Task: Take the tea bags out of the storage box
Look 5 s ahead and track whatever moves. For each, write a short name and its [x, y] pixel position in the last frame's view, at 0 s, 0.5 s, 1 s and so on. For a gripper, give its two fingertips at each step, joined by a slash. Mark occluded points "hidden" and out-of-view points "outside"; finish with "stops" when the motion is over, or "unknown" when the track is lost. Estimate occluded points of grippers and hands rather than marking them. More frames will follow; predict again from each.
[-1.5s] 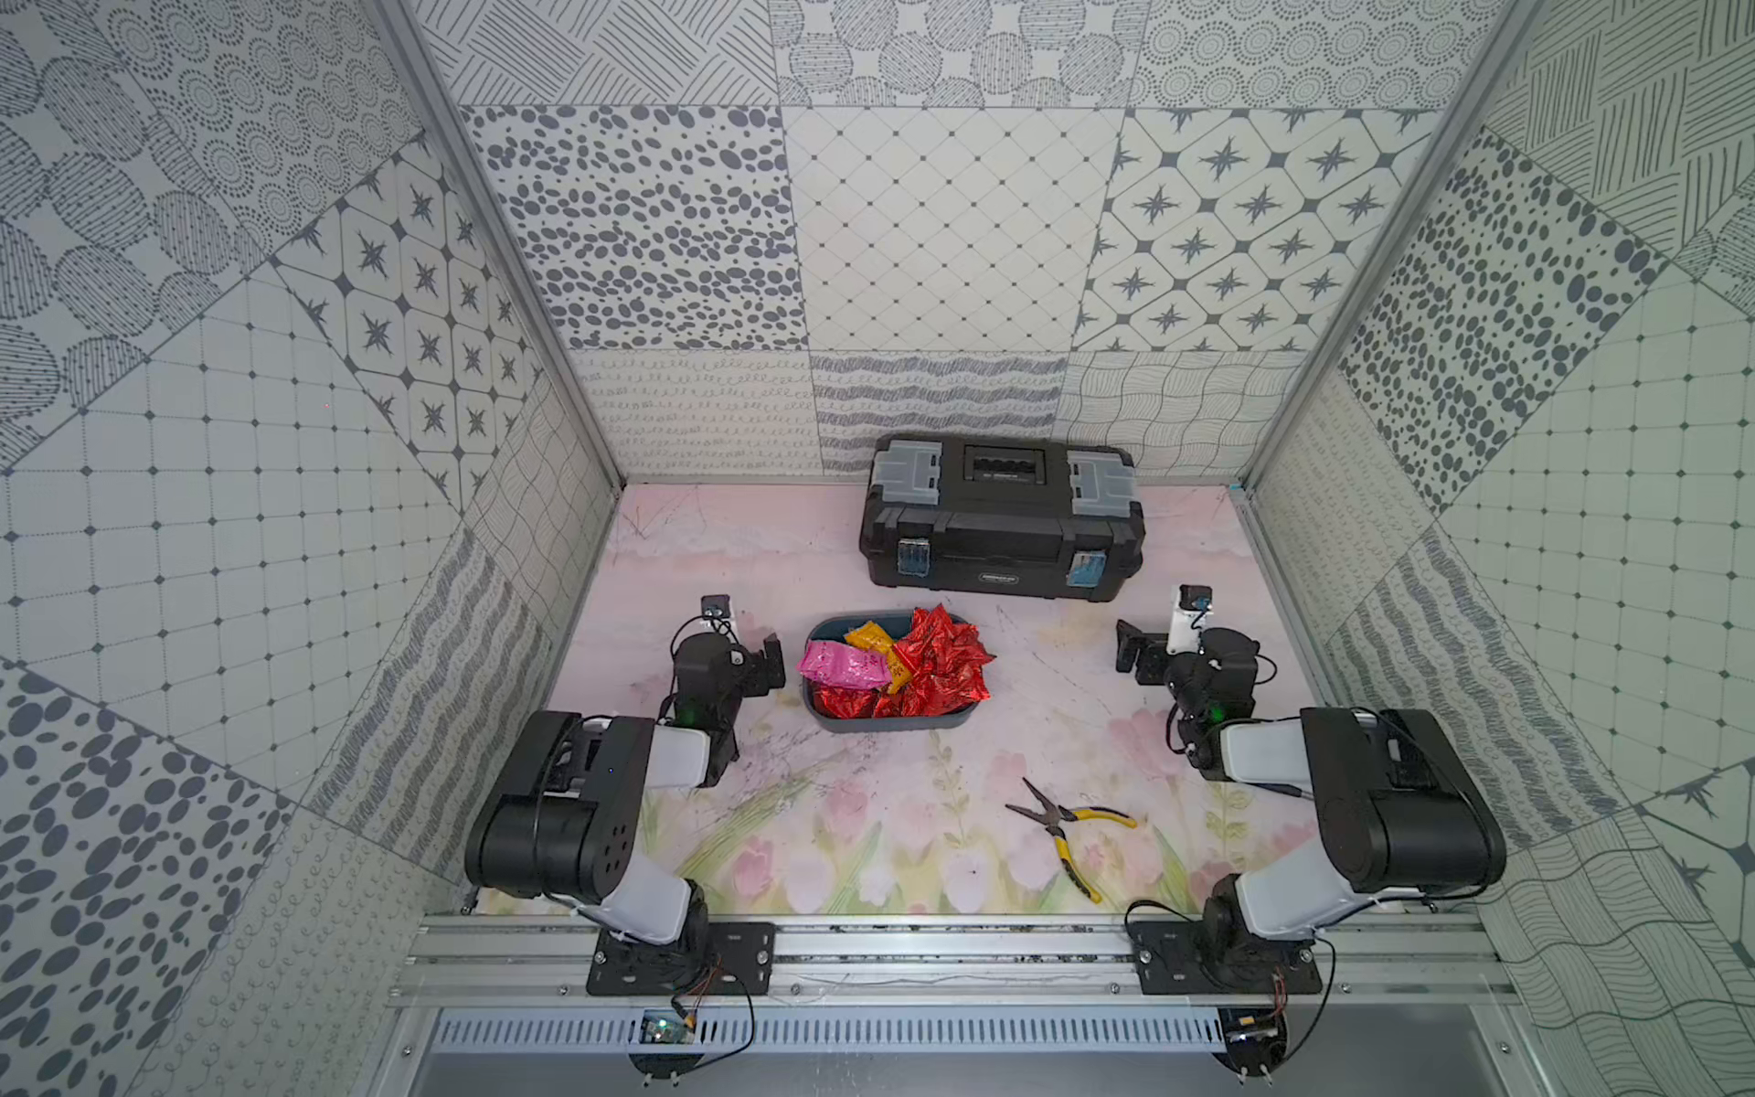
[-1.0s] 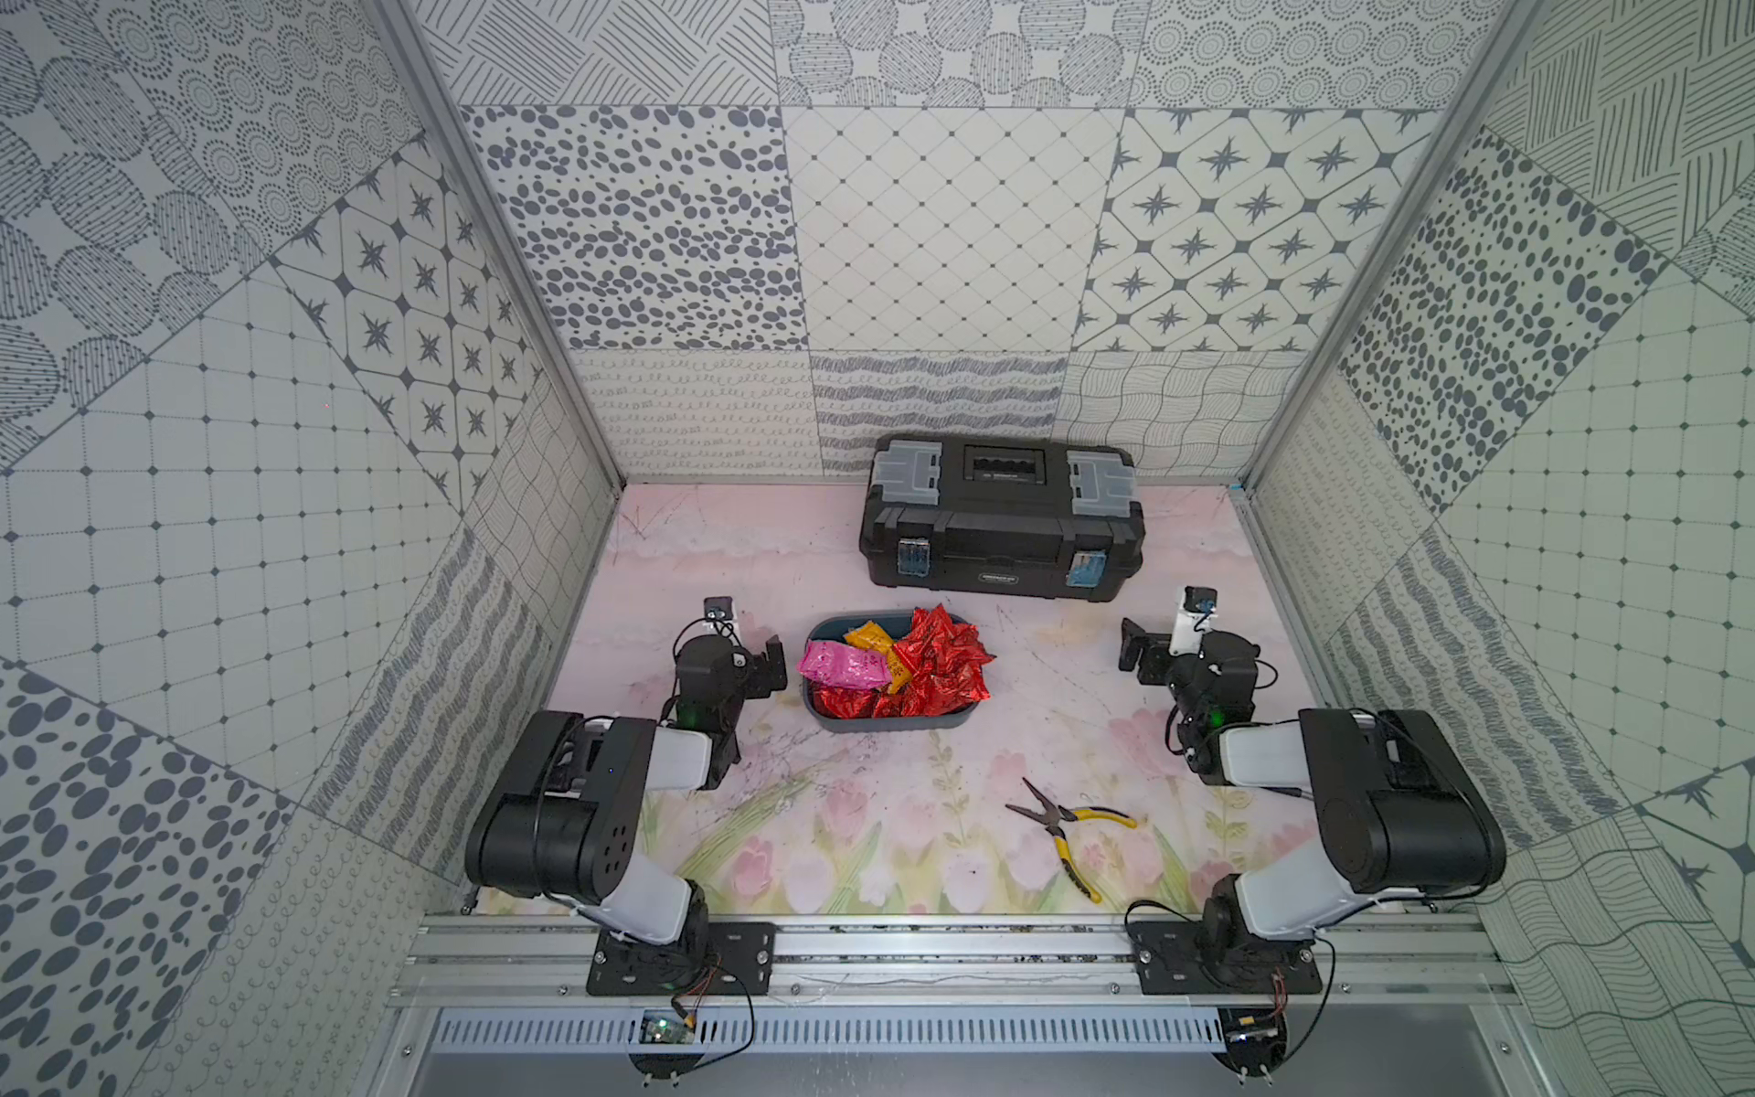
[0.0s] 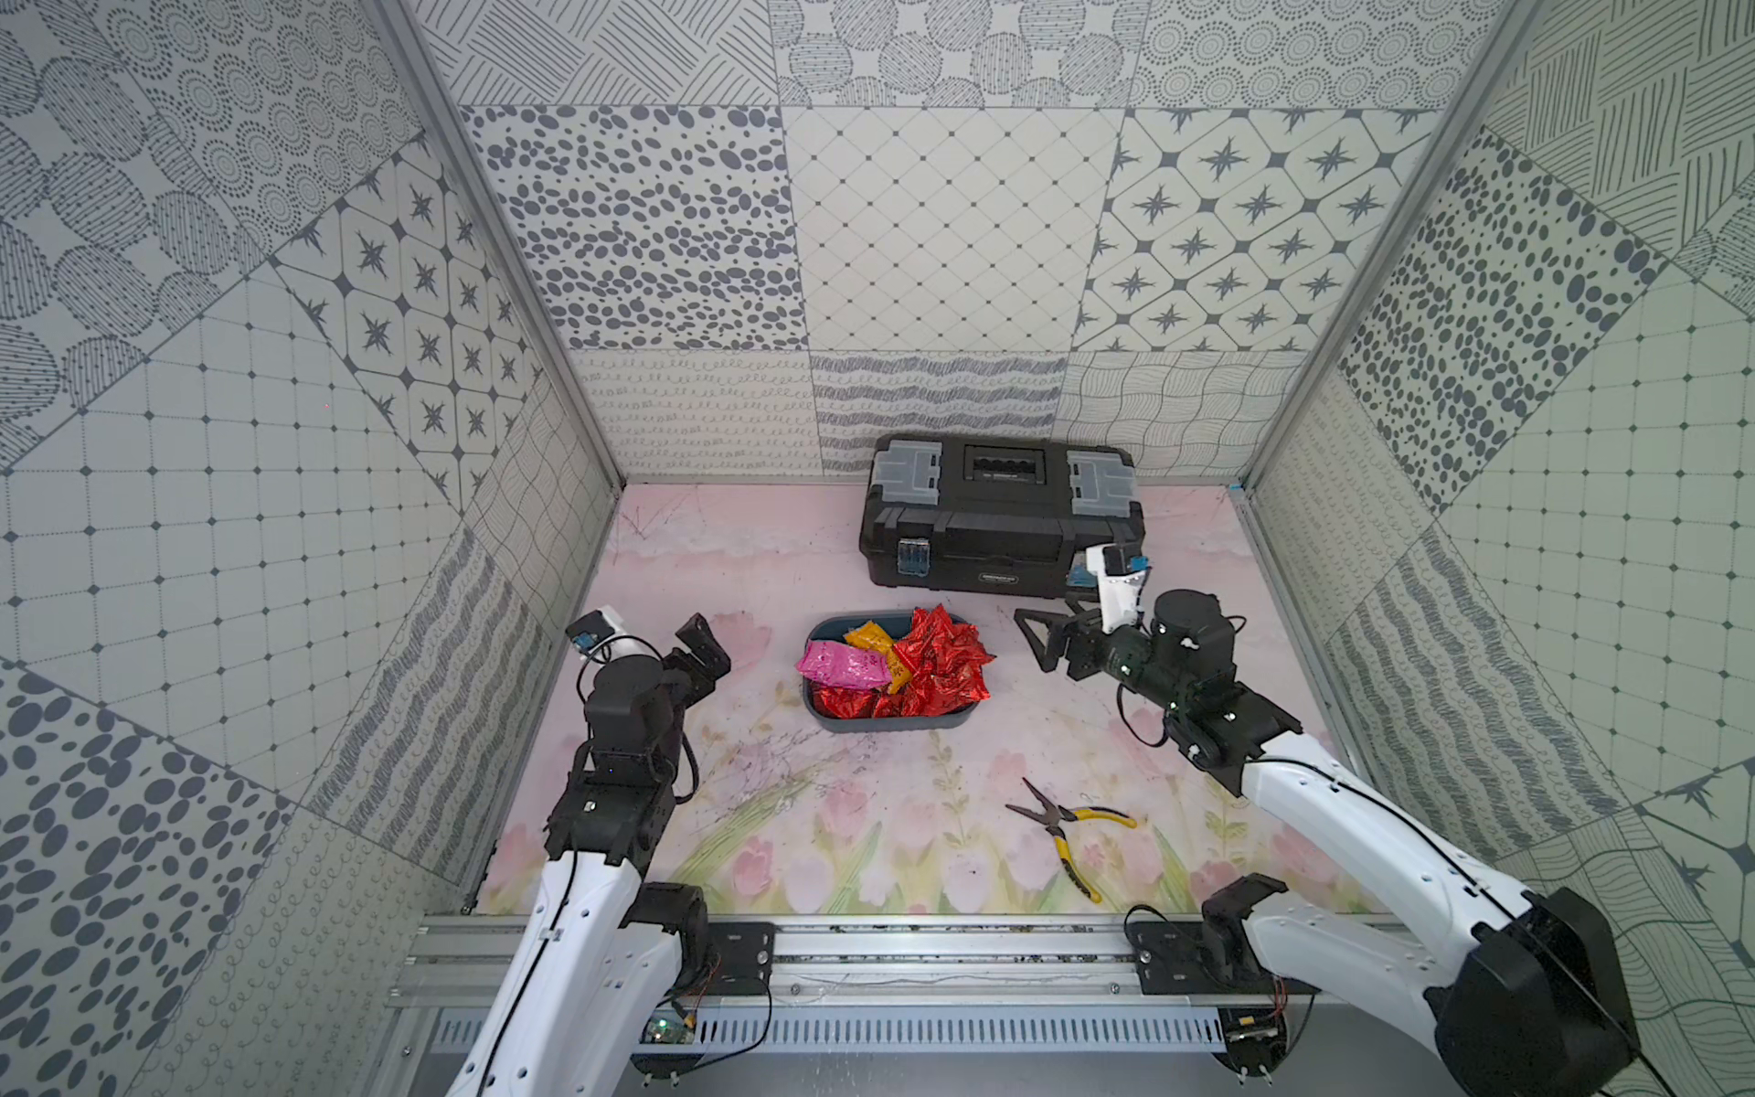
pink tea bag: [845, 664] [844, 664] [842, 664] [841, 662] [839, 656] [827, 770] [830, 806] stops
robot's left gripper: [638, 660]/[698, 619] [698, 717]/[745, 671] [722, 756]/[760, 704] [723, 762]/[759, 709] [736, 755]/[766, 702] [735, 767]/[759, 717] [731, 790]/[752, 740] [744, 795]/[764, 752] [776, 808]/[812, 779] [796, 824]/[836, 816] [820, 805]/[820, 805]
robot's right gripper: [1017, 614]/[1064, 599] [868, 689]/[896, 644] [837, 664]/[863, 634] [840, 654]/[844, 649] [844, 647]/[845, 647] [843, 768]/[844, 768] [846, 799]/[847, 799] [846, 794]/[878, 790] [957, 756]/[984, 749] [965, 777]/[991, 771] [968, 782]/[993, 776]

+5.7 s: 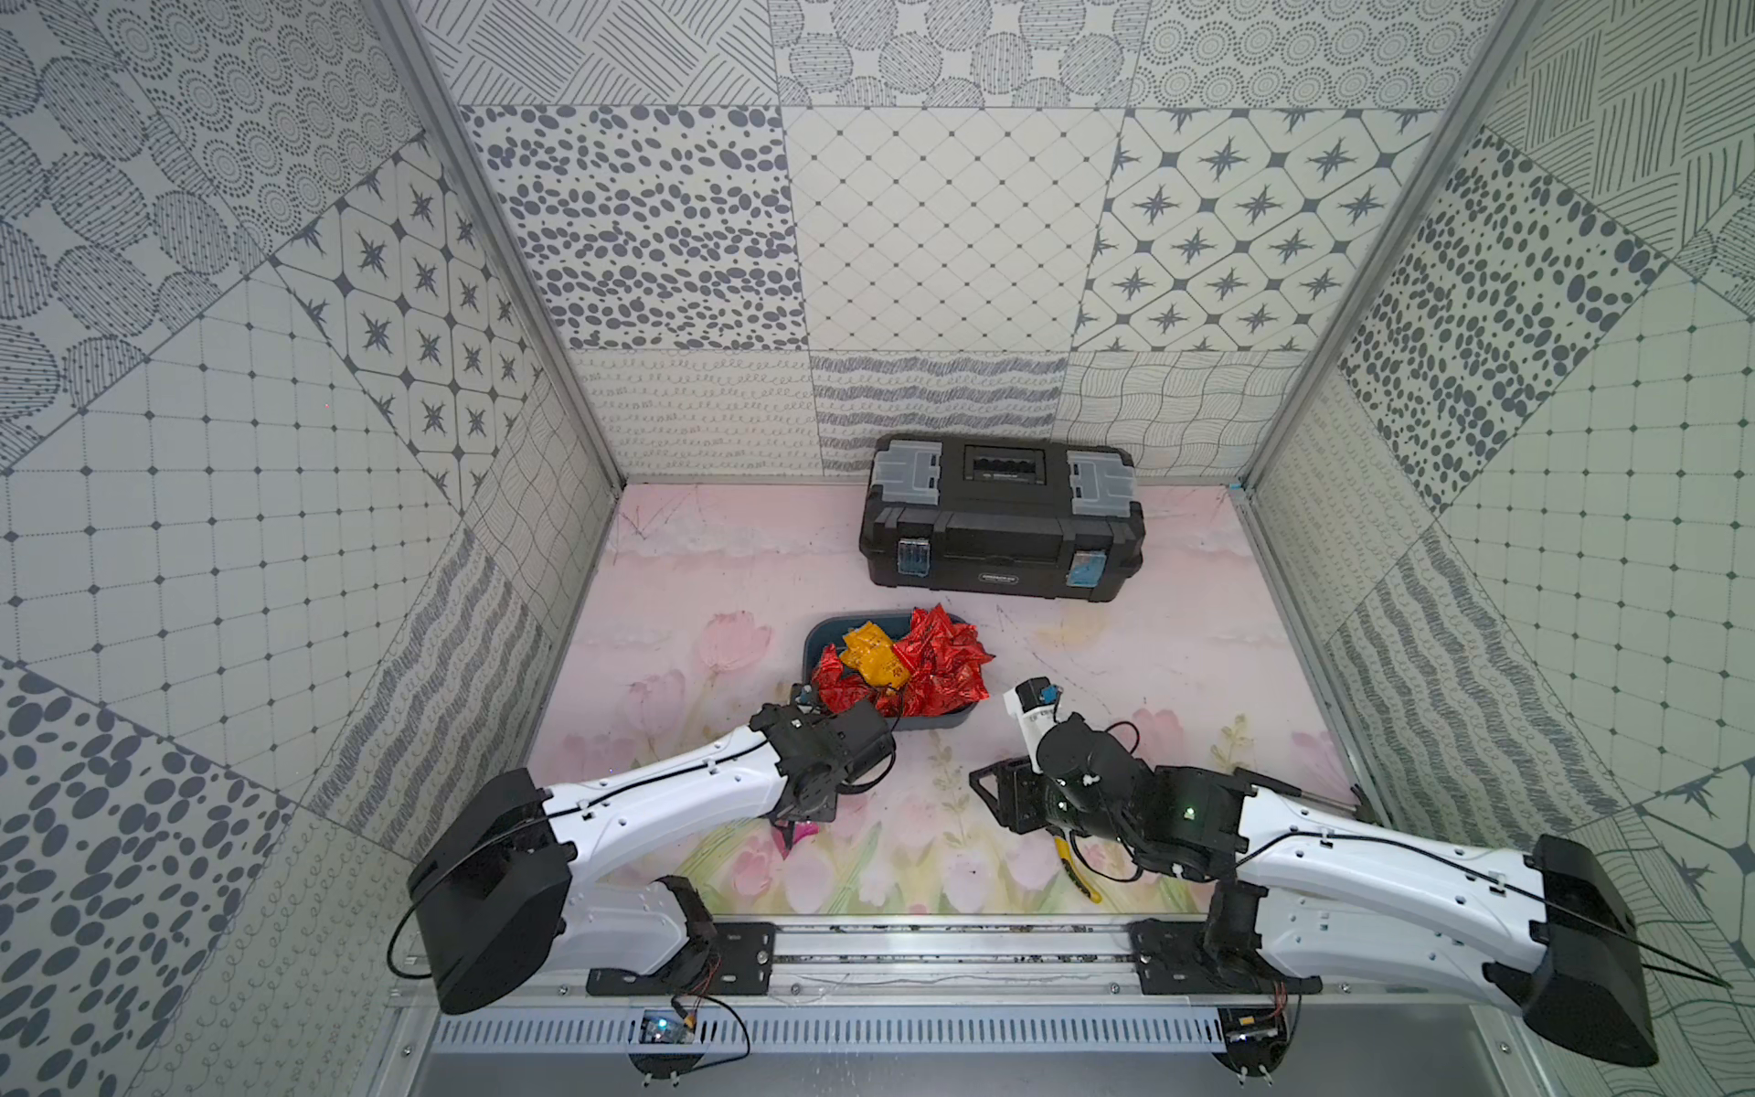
red tea bag: [850, 699] [850, 699] [850, 699] [850, 699] hidden [852, 701] [853, 706] [849, 733] [852, 811] [848, 814] [853, 790]
robot's left gripper: [784, 791]/[785, 792] [770, 768]/[808, 767] [781, 757]/[818, 747] [847, 716]/[885, 705] [868, 688]/[914, 687] [883, 691]/[895, 693] [879, 688]/[880, 688] [841, 701]/[842, 701] [842, 792]/[843, 792] [834, 794]/[846, 803] [830, 747]/[863, 765]
robot's right gripper: [971, 778]/[997, 772] [992, 767]/[1020, 760] [989, 747]/[1017, 738] [994, 714]/[1022, 706] [993, 714]/[1020, 706] [991, 717]/[1017, 710] [991, 718]/[1017, 711] [1009, 736]/[1034, 729] stops

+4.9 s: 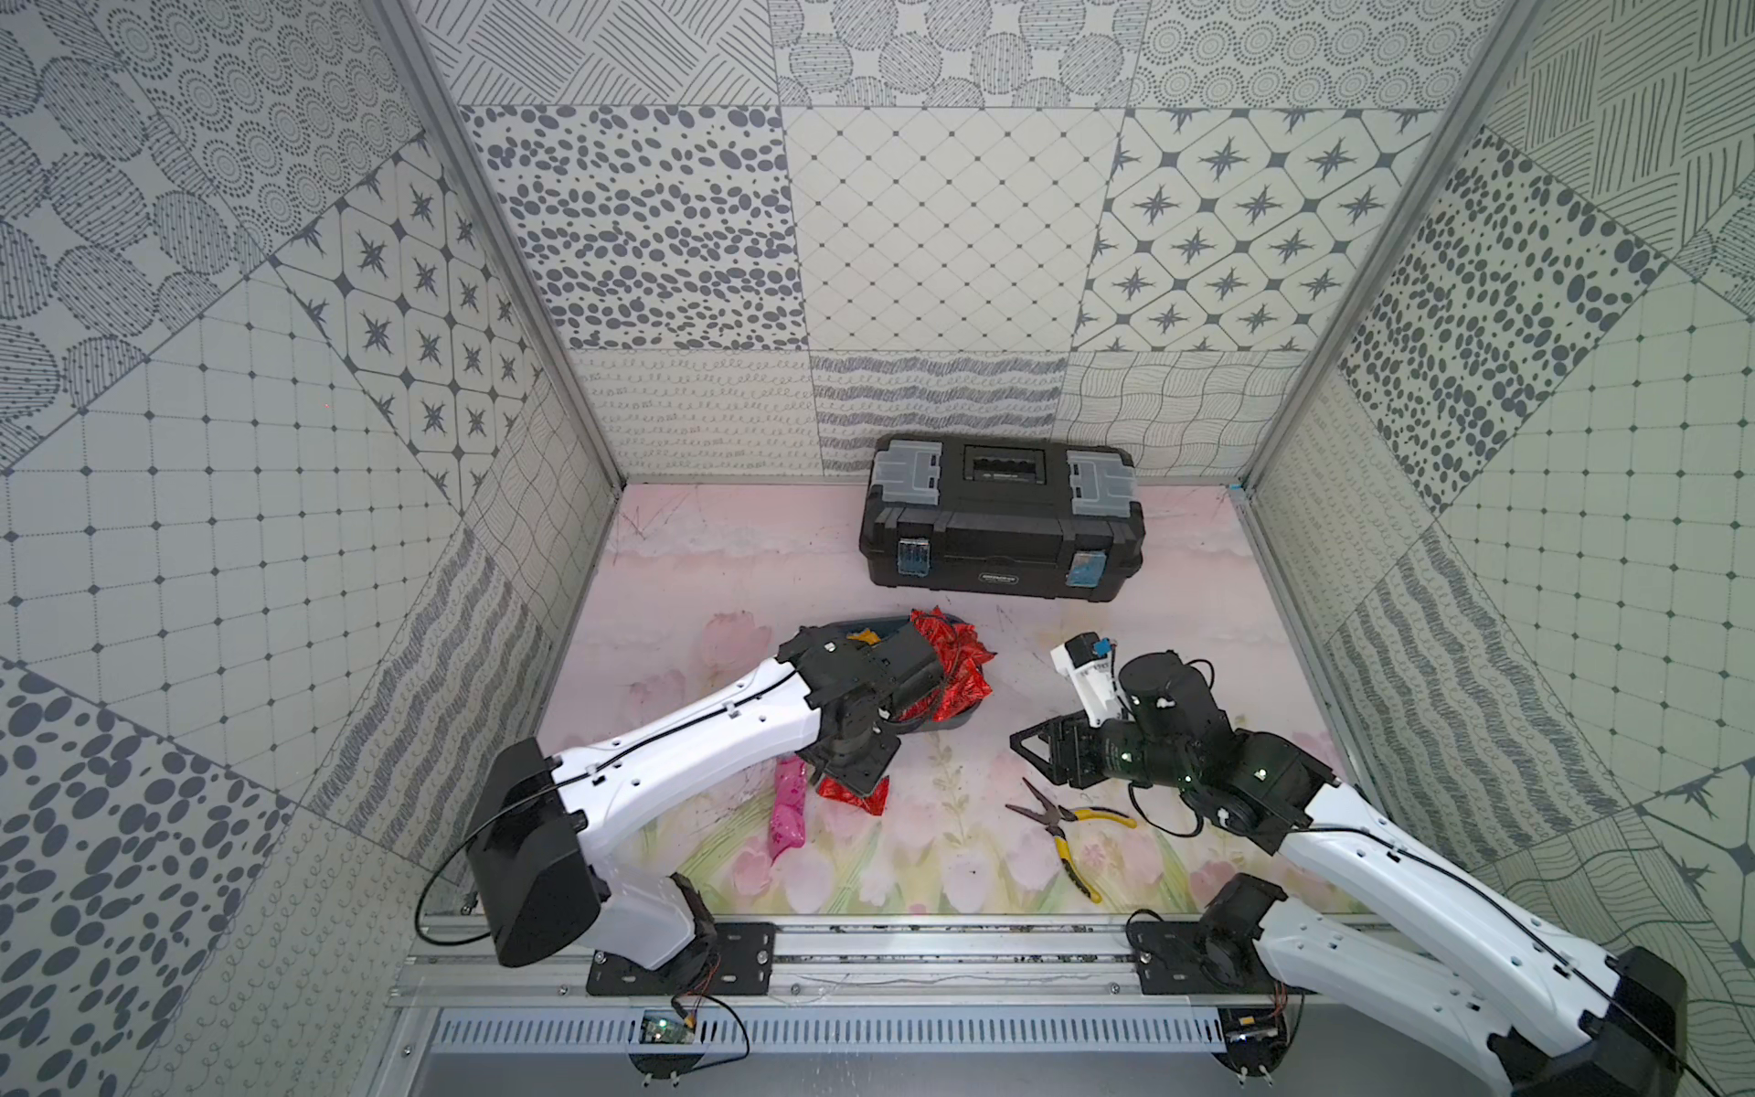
yellow tea bag: [877, 661] [877, 663] [875, 666] [875, 667] [875, 672] [877, 670] [879, 664] [864, 658] [811, 690] [756, 728] [730, 733]
robot's left gripper: [831, 755]/[862, 776] [811, 738]/[847, 740] [795, 706]/[821, 686] [833, 673]/[859, 648] [856, 667]/[892, 642] [838, 663]/[873, 643] [863, 645]/[865, 644] [843, 623]/[843, 623] [773, 667]/[773, 667] [710, 713]/[711, 712] [680, 717]/[681, 717]
robot's right gripper: [1012, 741]/[1038, 734] [978, 702]/[1005, 686] [930, 689]/[951, 663] [935, 640]/[965, 627] [954, 603]/[983, 594] [958, 591]/[987, 587] [963, 588]/[992, 586] [930, 614]/[953, 598] [882, 739]/[885, 712] [875, 737]/[877, 715] [870, 735]/[871, 722]

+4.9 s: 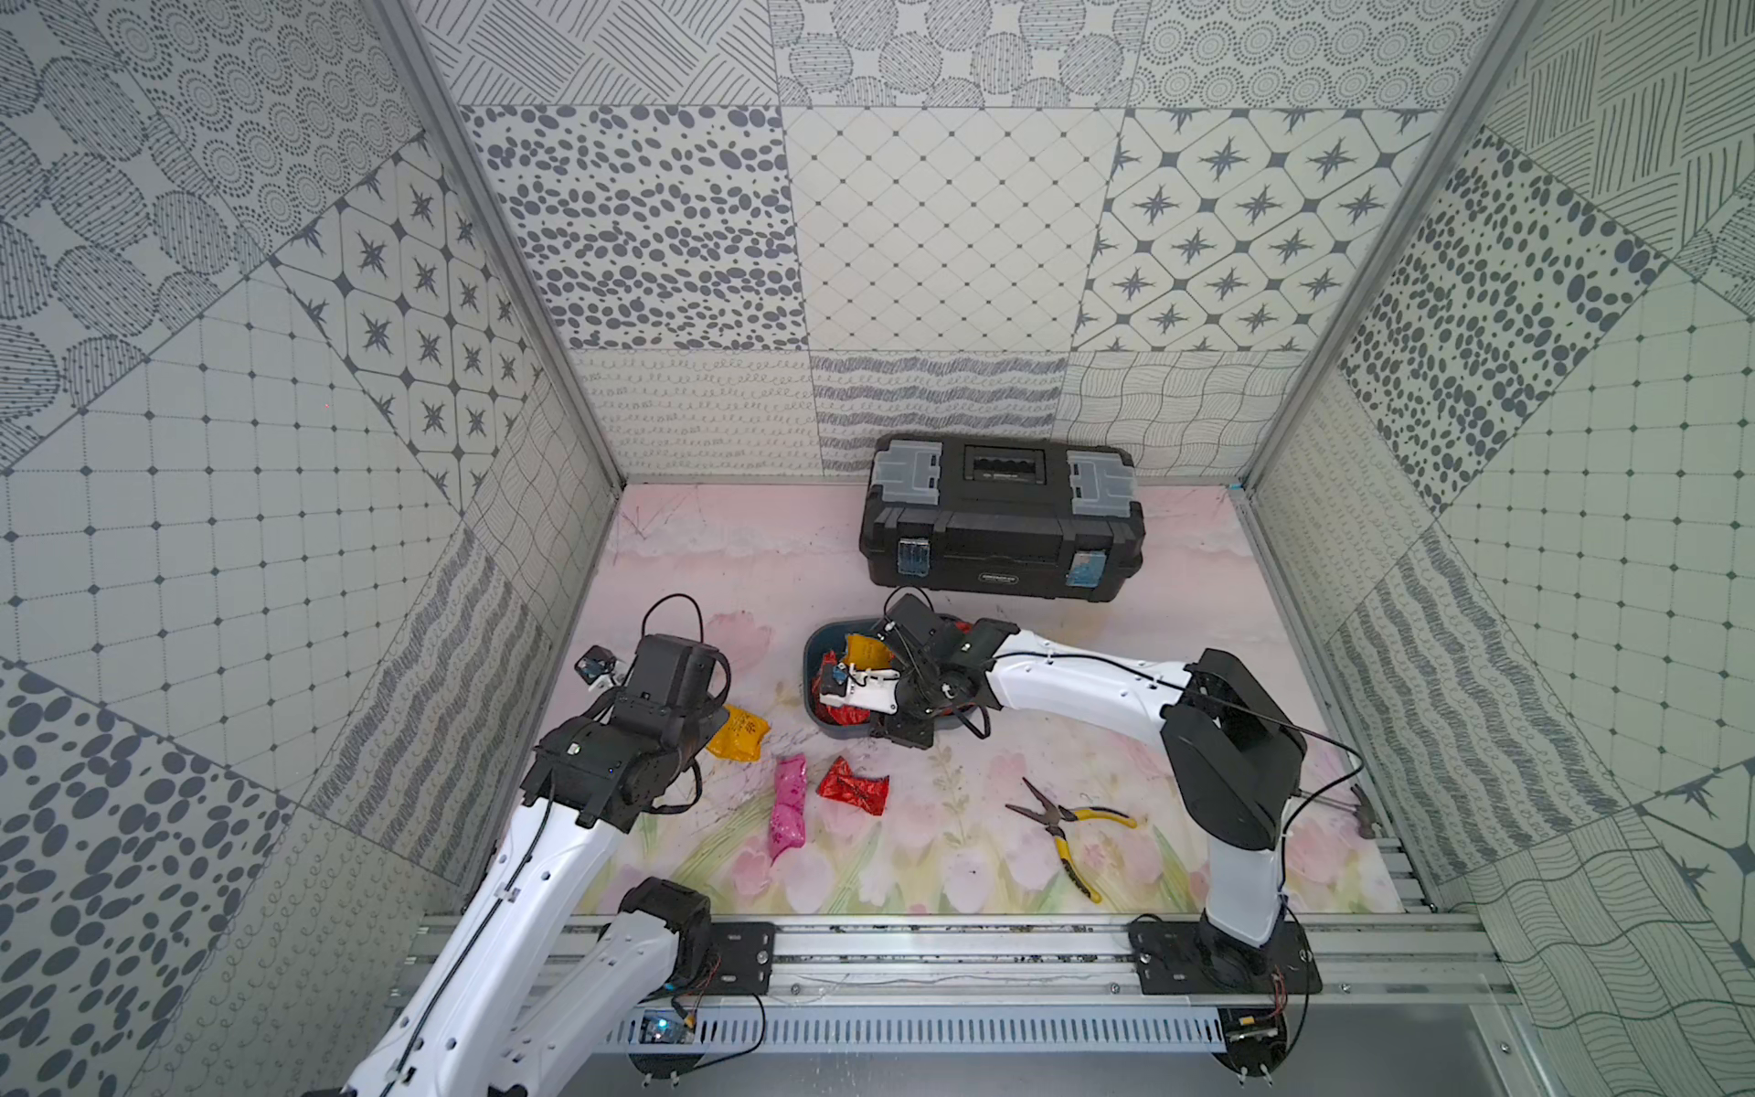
dark blue storage box: [894, 675] [899, 677] [902, 677] [956, 689] [1023, 683] [1050, 681] stops
yellow tea bag: [732, 732] [721, 735] [718, 735] [757, 731] [831, 716] [899, 723] [913, 750] stops
robot's left gripper: [684, 718]/[685, 717] [671, 722]/[672, 721] [669, 721]/[670, 721] [719, 710]/[720, 709] [804, 693]/[805, 692] [888, 691]/[889, 691] [917, 719]/[917, 719] [892, 709]/[913, 718] [877, 635]/[908, 634] [842, 632]/[871, 619] [825, 632]/[851, 615]
robot's right gripper: [870, 736]/[872, 722] [866, 731]/[868, 722] [877, 732]/[877, 726] [921, 731]/[923, 727] [966, 707]/[970, 705] [993, 674]/[997, 673] [980, 670]/[1007, 664] [1026, 641]/[1060, 640] [1064, 696]/[1099, 692] [1071, 702]/[1089, 697] [1084, 692]/[1086, 691]

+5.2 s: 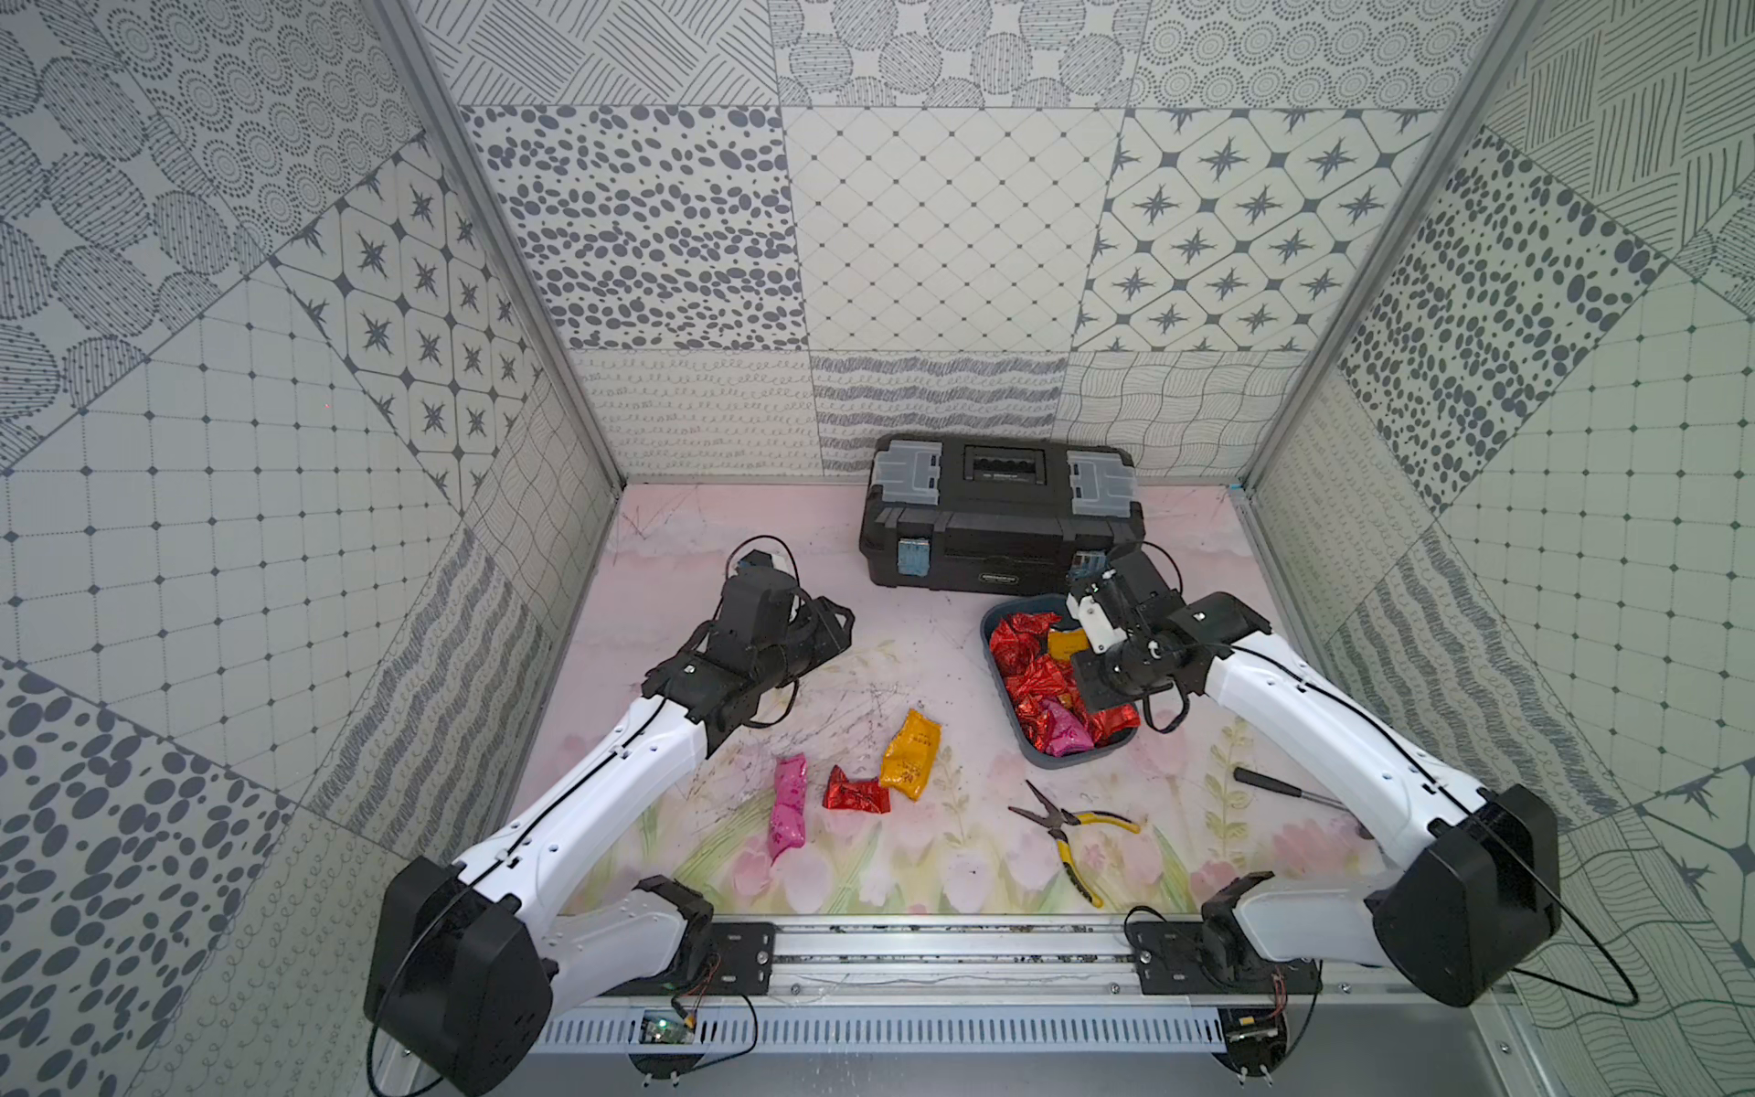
red tea bag: [1089, 702] [1014, 720] [976, 764] [969, 776] stops
robot's left gripper: [824, 631]/[850, 615] [811, 655]/[834, 635] [791, 682]/[813, 660] [800, 678]/[825, 658] [877, 680]/[908, 669] [957, 699]/[991, 690] [958, 710]/[990, 695] [953, 704]/[985, 687] [976, 703]/[1023, 674] [1013, 679]/[1041, 660] [1003, 657]/[1014, 650]
robot's right gripper: [1087, 687]/[1089, 687] [993, 711]/[994, 710] [960, 752]/[962, 751] [937, 749]/[963, 741] [1039, 656]/[1067, 659] [1043, 696]/[1072, 699] [1031, 727]/[1053, 726] [1049, 722]/[1050, 722] [1065, 715]/[1066, 715] [1041, 692]/[1041, 692] [1033, 680]/[1053, 683]

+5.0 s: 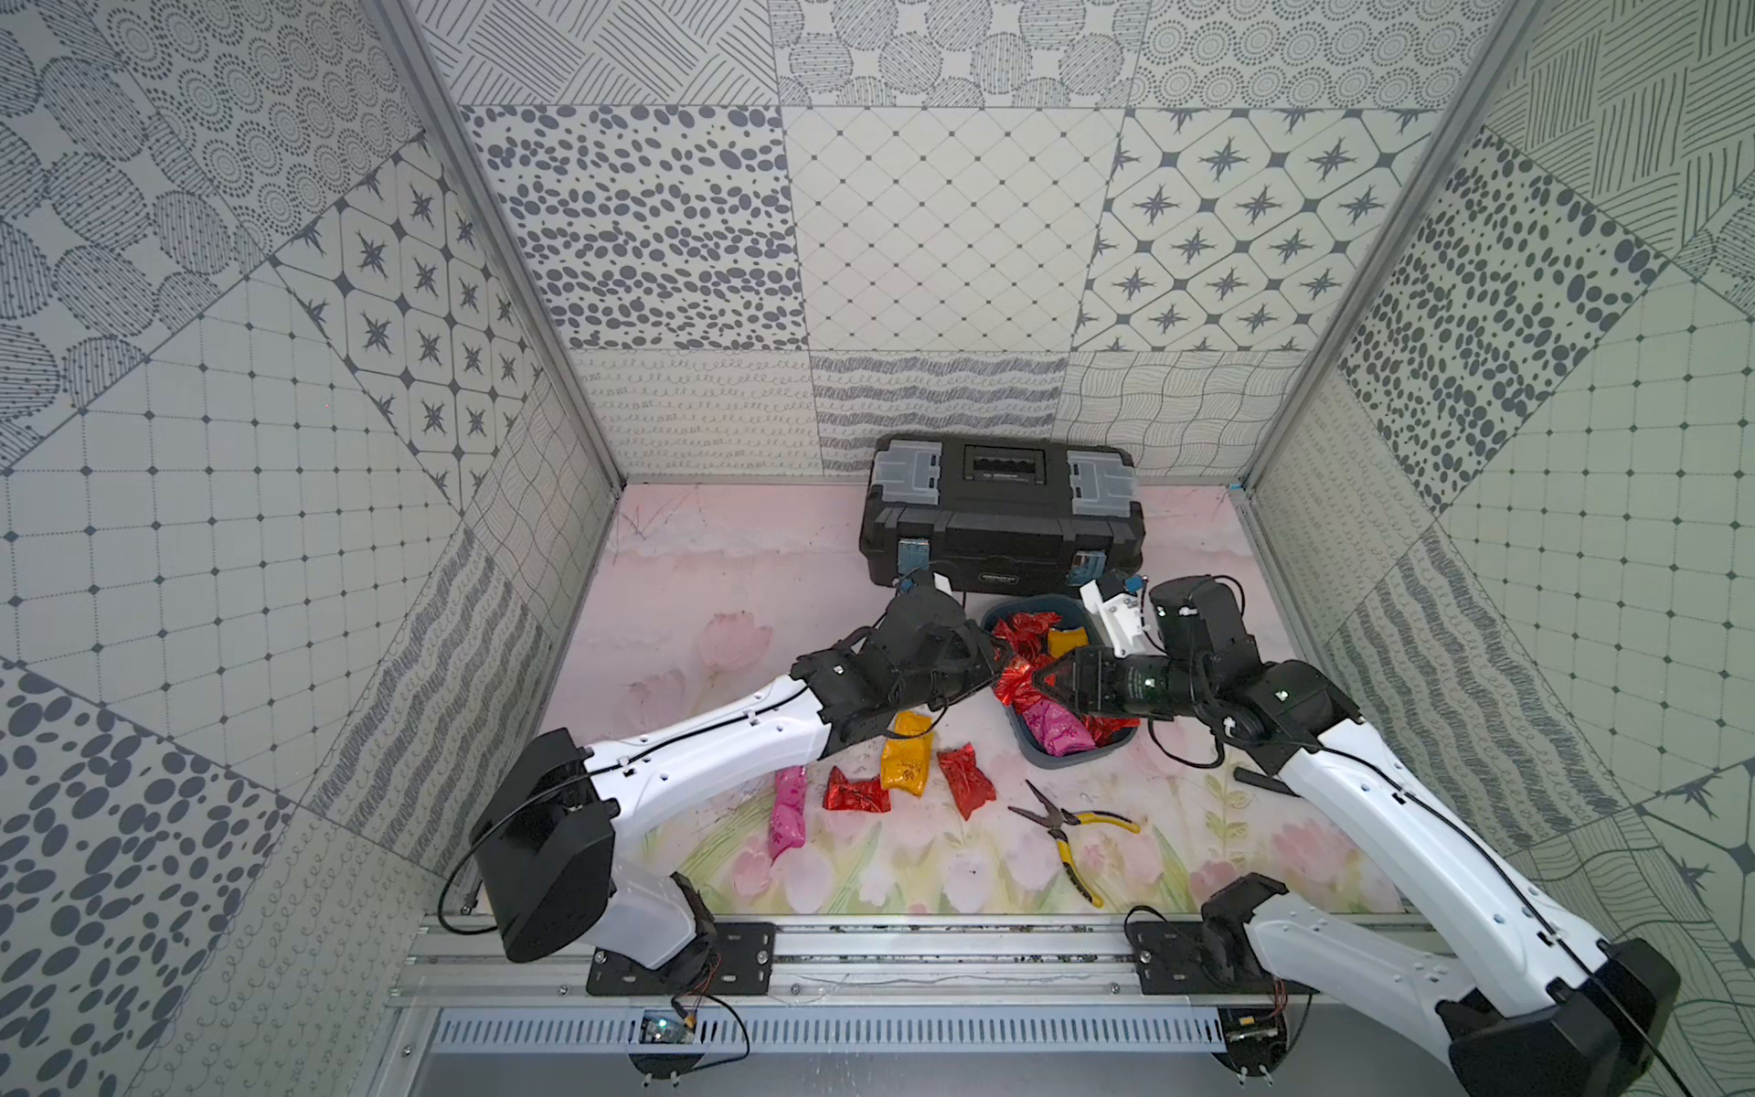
red tea bag: [1015, 683] [912, 698] [856, 727] [829, 738] [817, 735] [817, 735] hidden hidden hidden hidden hidden
pink tea bag: [1056, 724] [1056, 724] [1056, 724] [1056, 724] [1056, 724] [1059, 725] [1066, 726] [1073, 718] [1056, 704] [1013, 706] [993, 713]
robot's left gripper: [999, 655]/[1010, 648] [894, 672]/[907, 670] [841, 730]/[853, 732] [832, 695]/[881, 703] [845, 692]/[890, 676] [916, 719]/[959, 699] [935, 719]/[975, 697] [938, 712]/[977, 687] [945, 706]/[985, 679] [962, 693]/[1004, 666] [972, 679]/[983, 672]
robot's right gripper: [1034, 678]/[1056, 682] [1050, 678]/[1074, 682] [1050, 687]/[1075, 690] [1068, 695]/[1098, 699] [1059, 707]/[1091, 711] [1052, 723]/[1081, 720] [1063, 720]/[1064, 720] [1082, 712]/[1083, 712] [1082, 700]/[1083, 701] [1013, 702]/[1014, 702] [999, 703]/[1000, 703]

